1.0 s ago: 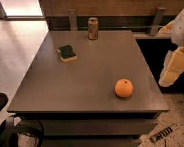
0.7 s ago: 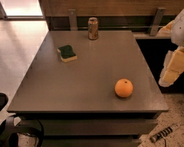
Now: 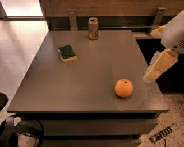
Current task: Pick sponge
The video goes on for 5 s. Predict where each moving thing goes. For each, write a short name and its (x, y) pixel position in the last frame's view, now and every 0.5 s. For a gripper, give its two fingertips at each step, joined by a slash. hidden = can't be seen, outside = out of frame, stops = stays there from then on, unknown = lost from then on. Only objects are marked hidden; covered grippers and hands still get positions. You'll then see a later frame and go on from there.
green and yellow sponge: (67, 53) (67, 53) (67, 53) (67, 53) (67, 53) (67, 53) (67, 53) (67, 53) (67, 53) (67, 53) (62, 57)
robot gripper: (145, 80)/(151, 34) (122, 77)/(133, 35) (109, 70)/(123, 31) (101, 65)/(117, 29) (91, 63)/(106, 32) (80, 63)/(94, 36) (72, 65)/(86, 40) (66, 67)/(80, 42) (60, 67)/(76, 41) (59, 67)/(73, 45) (59, 66)/(68, 51)

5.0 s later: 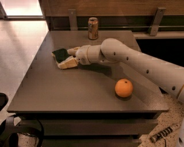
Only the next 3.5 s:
green and yellow sponge: (62, 57) (60, 57) (59, 57) (59, 55) (61, 50) (62, 44) (64, 39) (65, 36)
robot gripper: (59, 66)/(68, 51) (58, 65)/(66, 52) (57, 65)/(65, 53) (58, 63)/(65, 51) (60, 57)/(67, 45) (62, 52)/(68, 39) (64, 48)/(70, 33) (66, 45)/(72, 30)

